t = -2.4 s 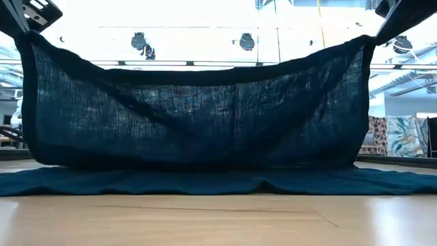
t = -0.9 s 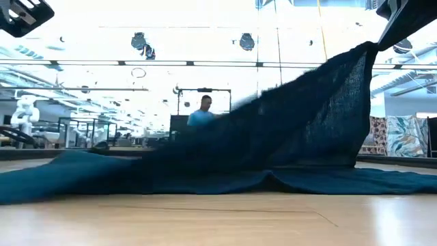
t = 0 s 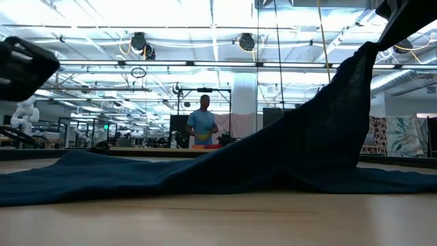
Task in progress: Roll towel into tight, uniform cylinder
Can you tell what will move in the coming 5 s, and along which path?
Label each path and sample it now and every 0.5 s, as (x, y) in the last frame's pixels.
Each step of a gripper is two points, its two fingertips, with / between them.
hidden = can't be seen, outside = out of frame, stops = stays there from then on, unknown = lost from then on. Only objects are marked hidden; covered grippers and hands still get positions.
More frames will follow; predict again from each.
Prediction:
dark teal towel: (270, 161) (267, 158) (243, 151) (213, 142) (218, 142) (223, 142) (227, 141) (229, 143) (227, 147) stops
robot's left gripper: outside outside outside (40, 67)/(38, 66) (90, 76)/(89, 77) (99, 71)/(99, 72) (121, 62)/(121, 62) (131, 64)/(131, 64) (109, 46)/(108, 46) (117, 59)/(116, 59) (98, 70)/(97, 70)
robot's right gripper: (380, 50)/(380, 50) (380, 50)/(380, 50) (378, 49)/(378, 49) (369, 46)/(369, 46) (344, 31)/(344, 31) (344, 35)/(344, 35) (329, 35)/(329, 35) (331, 41)/(331, 41) (349, 53)/(349, 53) (357, 49)/(357, 49) (370, 49)/(370, 49)

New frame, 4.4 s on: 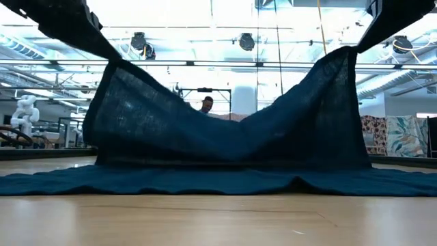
dark teal towel: (225, 148) (227, 147) (230, 146) (237, 147) (239, 146) (240, 144) (242, 142) (241, 142) (236, 143) (242, 145) (243, 147)
robot's left gripper: (119, 59)/(118, 59) (100, 66)/(100, 65) (113, 68)/(112, 69) (130, 77)/(130, 78) (115, 83)/(115, 83) (125, 71)/(125, 72) (128, 75)/(128, 76) (123, 77)/(123, 77) (126, 71)/(126, 71) (126, 78)/(125, 78) (125, 81)/(124, 81)
robot's right gripper: (357, 52)/(357, 52) (365, 48)/(365, 48) (375, 49)/(375, 49) (366, 48)/(366, 48) (370, 33)/(370, 33) (368, 30)/(368, 30) (361, 30)/(361, 30) (363, 31)/(363, 31) (388, 47)/(388, 47) outside outside

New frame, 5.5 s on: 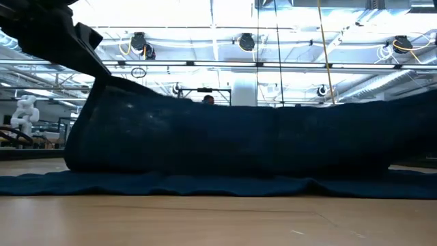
dark teal towel: (232, 146) (215, 152) (198, 157) (184, 162) (181, 162) (181, 161) (192, 166) (206, 172) (219, 178) (222, 180) (225, 181)
robot's left gripper: (107, 76)/(106, 76) (92, 77)/(90, 77) (88, 77)/(87, 77) (88, 77)/(87, 77) (80, 77)/(79, 76) (76, 74)/(75, 73) (62, 67)/(60, 66) (57, 57)/(26, 43) (62, 84)/(29, 71) (87, 146)/(62, 148) (123, 134)/(111, 138)

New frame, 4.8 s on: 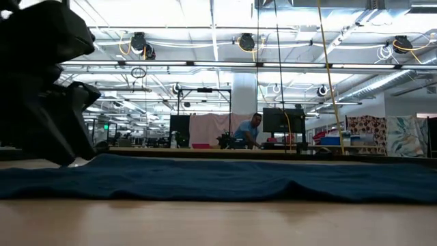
robot's left gripper: (92, 158)/(70, 163) (168, 118)/(165, 121) (212, 113)/(212, 113) (208, 166)/(208, 166) (197, 136)/(197, 136) (152, 168)/(152, 169) (144, 127)/(144, 127) (112, 163)/(112, 163) (122, 151)/(122, 152) (105, 165)/(104, 165) (114, 147)/(114, 147)
robot's right gripper: outside outside (307, 93)/(306, 93) (308, 155)/(308, 155) (300, 153)/(299, 153) (282, 144)/(282, 144) (282, 166)/(282, 166) (254, 118)/(254, 118) (233, 145)/(233, 145) (226, 141)/(226, 141) (233, 146)/(233, 146)

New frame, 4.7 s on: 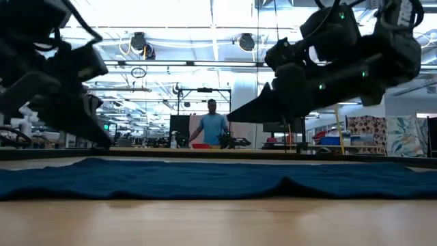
dark teal towel: (213, 179) (214, 176) (215, 174) (216, 174) (218, 178) (215, 180) (215, 180) (216, 180) (230, 182) (266, 190) (264, 188)
robot's left gripper: (110, 146)/(110, 146) (107, 167)/(107, 167) (107, 162)/(106, 162) (131, 104)/(131, 104) (106, 166)/(106, 166) (144, 144)/(144, 144) (123, 137)/(123, 137) (114, 146)/(114, 146) (118, 174)/(118, 174) (167, 143)/(167, 143) (178, 121)/(177, 120)
robot's right gripper: (229, 116)/(229, 116) (235, 167)/(235, 167) (253, 132)/(253, 132) (271, 176)/(271, 176) (245, 177)/(245, 177) (250, 134)/(250, 134) (318, 135)/(318, 135) (317, 138)/(317, 138) (340, 174)/(338, 172) (391, 176)/(385, 177) (402, 147)/(393, 148)

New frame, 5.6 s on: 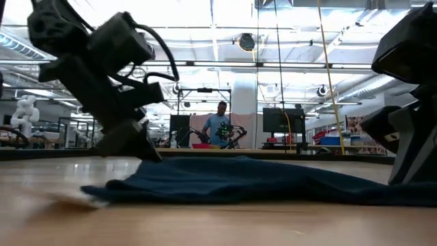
robot's left gripper: (159, 163)/(159, 163) (180, 151)/(179, 151) (143, 121)/(136, 120) (136, 109)/(71, 123) (135, 166)/(70, 196) (132, 191)/(109, 202) (124, 186)/(121, 187) (126, 181)/(124, 181) (93, 146)/(91, 146) (110, 169)/(109, 170) (121, 164)/(120, 164)
robot's right gripper: (421, 197)/(410, 197) (399, 115)/(384, 118) outside outside/(418, 123) outside/(408, 121) outside/(406, 120) outside/(427, 175) outside/(401, 186) outside outside outside/(431, 190)

